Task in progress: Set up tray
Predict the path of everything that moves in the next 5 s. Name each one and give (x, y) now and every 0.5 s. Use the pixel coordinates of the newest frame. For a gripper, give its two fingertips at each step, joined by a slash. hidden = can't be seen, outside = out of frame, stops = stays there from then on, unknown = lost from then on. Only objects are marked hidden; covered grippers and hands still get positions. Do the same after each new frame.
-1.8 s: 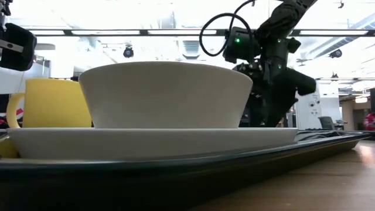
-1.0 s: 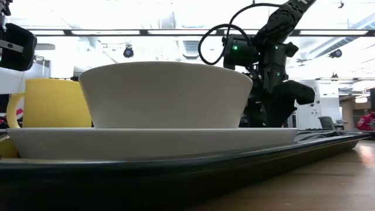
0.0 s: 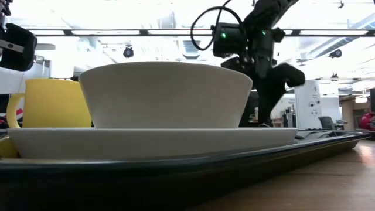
gray utensil: hidden hidden hidden hidden hidden hidden hidden (304, 128) (299, 123) (293, 116) (279, 113)
robot's right gripper: (260, 123)/(245, 124) (236, 102)/(230, 106) (268, 118)/(276, 119) (286, 125)/(294, 125) (292, 141)/(299, 140) (291, 141)/(298, 140) (293, 141)/(297, 140) (298, 134)/(298, 134) (290, 123)/(290, 123) (286, 118)/(287, 118) (270, 113)/(270, 113)

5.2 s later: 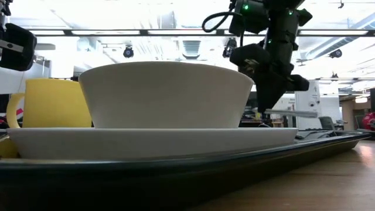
gray utensil: (270, 112) (265, 126) (264, 126) (270, 132) stops
robot's right gripper: (263, 114)/(263, 114) (260, 128)/(260, 128) (261, 127)/(262, 127) (261, 129)/(264, 129) (253, 123)/(256, 123) (249, 102)/(251, 102) (271, 115)/(273, 114) (274, 121)/(276, 121) (279, 119)/(281, 119) stops

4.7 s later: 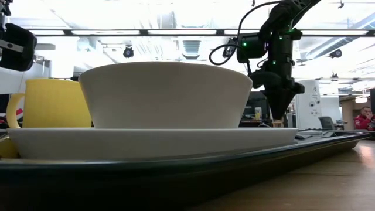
green-handled utensil: hidden hidden hidden hidden hidden hidden (279, 131) (280, 124) (280, 118) (274, 114) (267, 117)
robot's right gripper: (276, 119)/(278, 119) (277, 120)/(281, 120) (285, 129)/(290, 128) (290, 135)/(294, 134) (297, 140)/(300, 138) (300, 140)/(300, 139) (293, 135)/(293, 135) (288, 124)/(289, 124) (290, 119)/(292, 119) (278, 116)/(279, 116) (277, 116)/(279, 116)

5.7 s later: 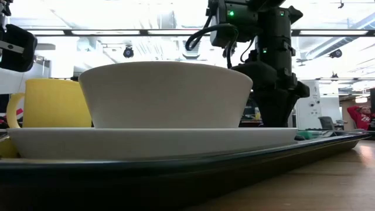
robot's right gripper: (273, 136)/(275, 136) (273, 137)/(279, 137) (264, 127)/(270, 128) (249, 116)/(254, 118) (275, 103)/(280, 100) (293, 101)/(299, 100) (315, 114)/(322, 113) (309, 124)/(316, 123) (310, 138)/(317, 137) (312, 140)/(319, 139) (314, 143)/(320, 142)

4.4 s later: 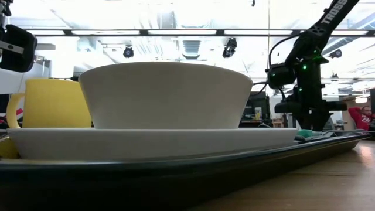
gray plastic knife: hidden hidden hidden hidden (302, 123) (286, 111) (289, 123) (288, 131) stops
robot's right gripper: (314, 142)/(321, 141) (313, 142)/(320, 141) (316, 142)/(317, 142) (314, 139)/(315, 139) (301, 123)/(301, 123) (288, 113)/(289, 113) (292, 124)/(292, 124) (291, 133)/(291, 133) (292, 136)/(292, 136) (291, 137)/(294, 136) (301, 135)/(305, 135)

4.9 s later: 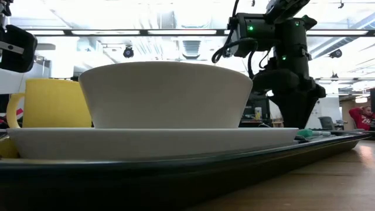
robot's right gripper: (295, 135)/(299, 135) (293, 135)/(296, 135) (284, 129)/(286, 129) (244, 100)/(245, 100) (234, 28)/(233, 31) (257, 16)/(255, 19) (273, 12)/(271, 16) outside/(295, 3) (303, 7)/(300, 10) (294, 52)/(292, 53) (292, 63)/(290, 65)

